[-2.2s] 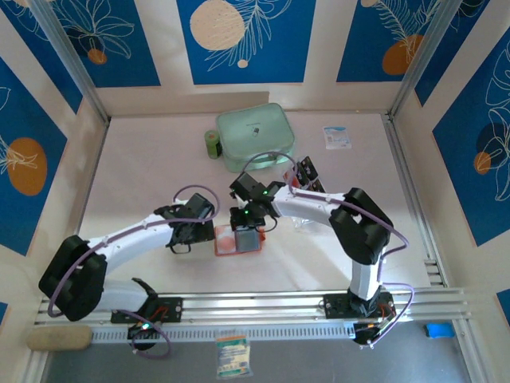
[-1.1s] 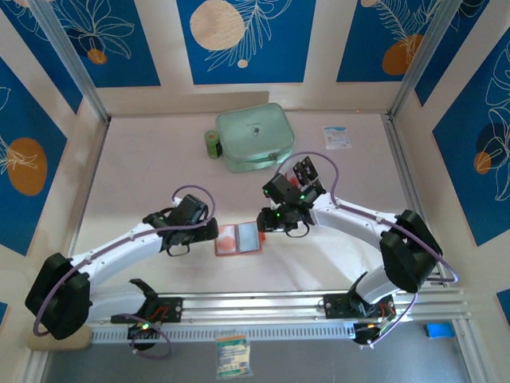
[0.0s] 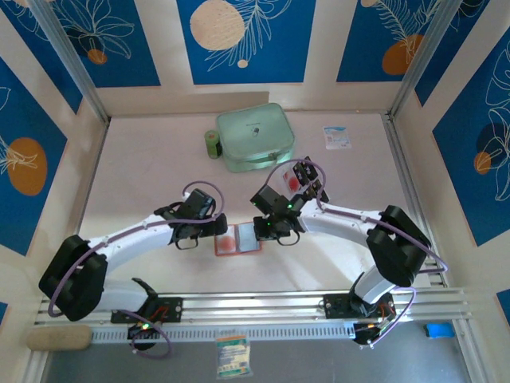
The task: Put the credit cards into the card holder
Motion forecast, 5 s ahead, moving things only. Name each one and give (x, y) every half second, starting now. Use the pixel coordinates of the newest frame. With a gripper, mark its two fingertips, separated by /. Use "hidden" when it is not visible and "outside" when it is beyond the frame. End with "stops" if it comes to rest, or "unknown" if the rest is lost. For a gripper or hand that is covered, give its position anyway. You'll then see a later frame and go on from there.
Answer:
robot's left gripper: (193, 229)/(220, 225) (194, 228)/(221, 224) (199, 225)/(226, 221) (208, 226)/(232, 221) (214, 227)/(237, 221) (217, 226)/(240, 220) (219, 225)/(241, 218) (219, 224)/(241, 217) (220, 222)/(242, 215) (233, 219)/(254, 211) (245, 223)/(265, 216)

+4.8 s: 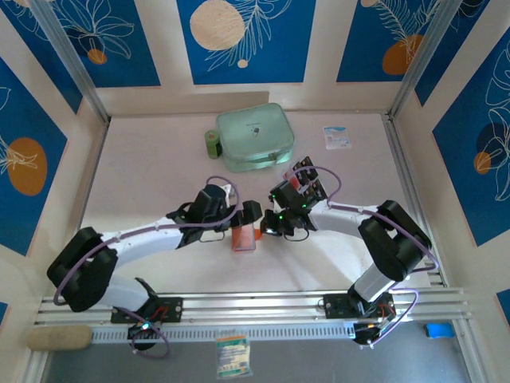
robot's left gripper: (241, 219)/(261, 212) (245, 226)/(266, 219) (243, 228)/(265, 221) (236, 210)/(257, 201) (207, 209)/(231, 199) (203, 221)/(229, 216) (209, 231)/(236, 231) (212, 235)/(238, 237) stops
robot's right gripper: (264, 230)/(264, 230) (271, 227)/(276, 229) (280, 223)/(284, 225) (265, 227)/(267, 228) (242, 231)/(242, 231) (253, 242)/(254, 242) (253, 242)/(253, 242) (253, 242)/(253, 242) (264, 230)/(265, 230) (258, 228)/(263, 229) (256, 230)/(262, 230)

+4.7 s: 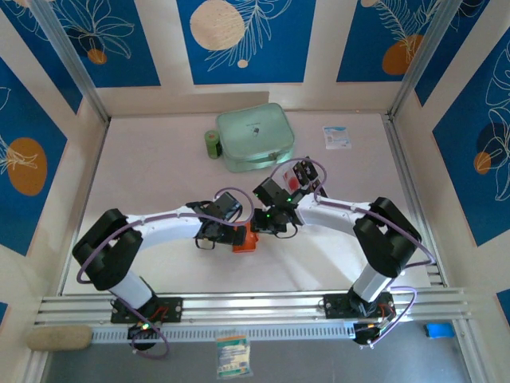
robot's right gripper: (256, 228)/(262, 229) (258, 231)/(261, 231) (259, 231)/(259, 231) (255, 231)/(255, 231) (253, 232)/(253, 232) (252, 233)/(252, 233) (252, 234)/(252, 234) (251, 236)/(252, 236) (250, 236)/(250, 236) (246, 235)/(252, 235) (249, 234)/(256, 234)

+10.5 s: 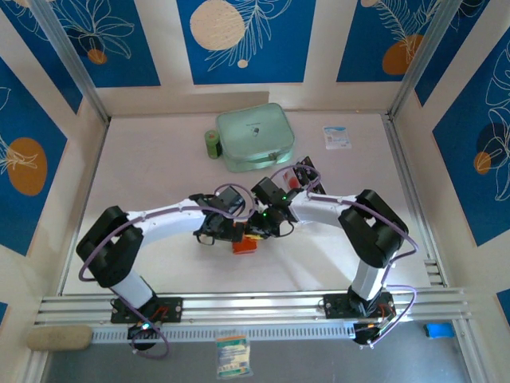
robot's left gripper: (207, 231)/(235, 236) (209, 216)/(238, 219) (209, 215)/(237, 220) (208, 218)/(235, 225) (209, 223)/(236, 230) stops
robot's right gripper: (248, 235)/(252, 236) (251, 221)/(260, 224) (255, 229)/(264, 231) (254, 232)/(263, 233) (255, 233)/(264, 234) (251, 231)/(260, 232) (256, 233)/(256, 233) (254, 233)/(254, 233) stops

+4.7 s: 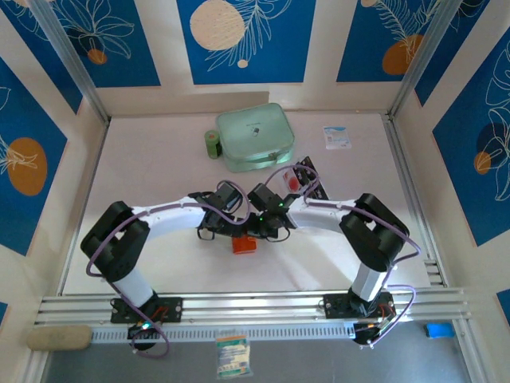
robot's left gripper: (210, 225)/(237, 231) (210, 225)/(237, 231) (211, 224)/(237, 231) (211, 224)/(237, 231) (211, 224)/(237, 231) (211, 225)/(237, 231) (211, 225)/(237, 231) (211, 225)/(237, 231) (208, 219)/(235, 224) (189, 176)/(218, 173) (141, 160)/(174, 157)
robot's right gripper: (251, 235)/(251, 235) (252, 234)/(252, 234) (252, 233)/(252, 234) (255, 231)/(255, 231) (254, 233)/(254, 233) (253, 234)/(253, 234) (253, 234)/(253, 234) (253, 235)/(253, 235) (244, 223)/(254, 227) (280, 177)/(299, 190) (357, 151)/(378, 171)

